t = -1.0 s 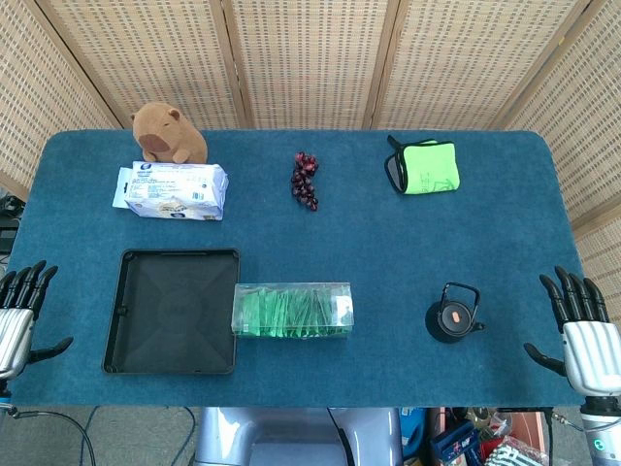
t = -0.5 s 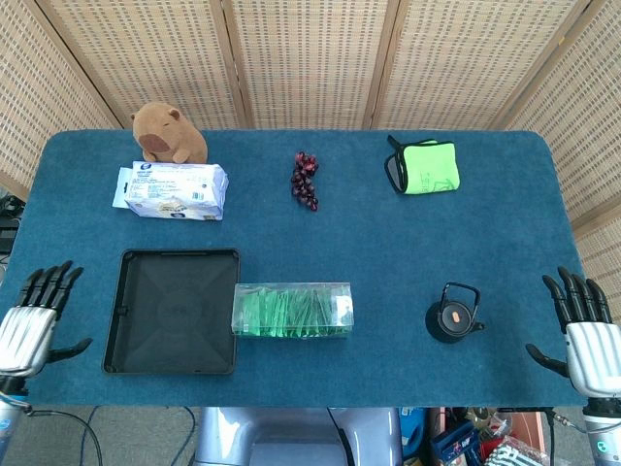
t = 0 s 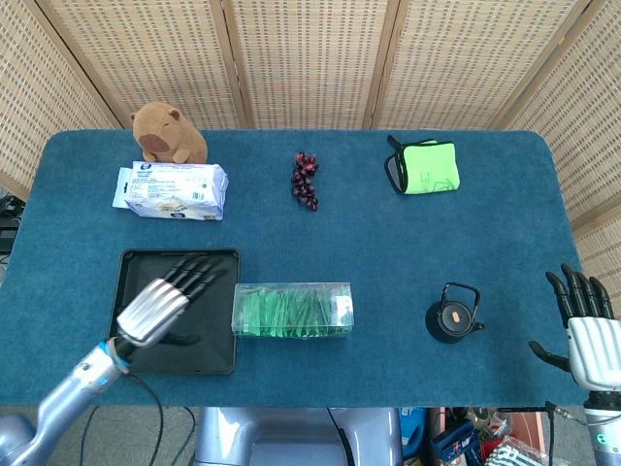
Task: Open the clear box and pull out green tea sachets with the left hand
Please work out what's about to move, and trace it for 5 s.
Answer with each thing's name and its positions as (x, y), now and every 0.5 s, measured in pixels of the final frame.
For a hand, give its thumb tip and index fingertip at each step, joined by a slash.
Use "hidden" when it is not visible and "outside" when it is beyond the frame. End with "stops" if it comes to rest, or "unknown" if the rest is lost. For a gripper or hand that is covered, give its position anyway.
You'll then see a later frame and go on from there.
clear box with hinged lid: (292, 311) (292, 311) (292, 311) (293, 310) (293, 304) (293, 300) (293, 302) (292, 299) (289, 290) (290, 281) (290, 279)
left robot hand: (199, 339)/(224, 270) (262, 337)/(302, 278) (279, 333)/(317, 276) (279, 315)/(314, 264) (276, 283)/(300, 241) (262, 271)/(276, 248) (257, 274)/(263, 262) (253, 273)/(258, 263) (247, 269)/(251, 262) (249, 263)/(263, 222) (265, 278)/(291, 235)
right robot hand: (531, 343)/(548, 274) (547, 338)/(572, 269) (552, 336)/(578, 267) (552, 337)/(579, 267) (552, 338)/(578, 269) (548, 342)/(571, 272) stops

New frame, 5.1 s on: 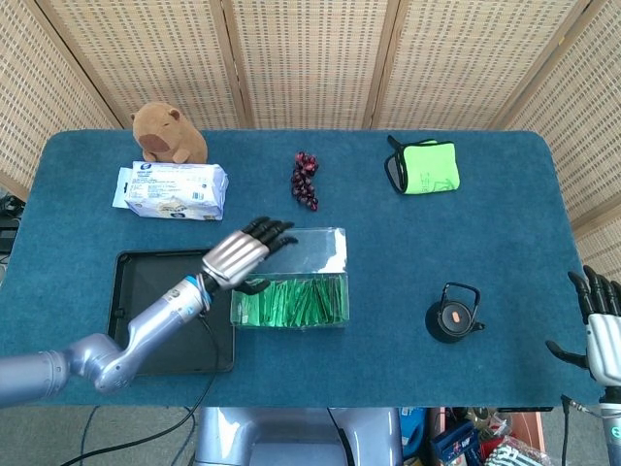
small bunch of green tea sachets: (289, 304) (289, 304) (289, 304) (289, 304) (289, 304) (289, 304) (290, 301) (292, 293) (294, 274) (234, 267) (180, 288)
left robot hand: (269, 282)/(297, 241) (293, 302)/(314, 282) (285, 298)/(303, 282) (285, 302)/(300, 287) (282, 302)/(293, 291) (285, 299)/(288, 294) (288, 296)/(290, 291) (291, 287)/(293, 282) (282, 274)/(285, 267) (218, 270)/(222, 263) (156, 289)/(156, 264)
right robot hand: (547, 343)/(570, 273) (551, 342)/(574, 272) (550, 342)/(573, 273) (550, 342)/(573, 273) (549, 342)/(572, 273) (550, 342)/(573, 273) (551, 342)/(575, 273) (551, 342)/(575, 273) (549, 343)/(572, 274) (543, 345)/(565, 275) (536, 347)/(554, 277)

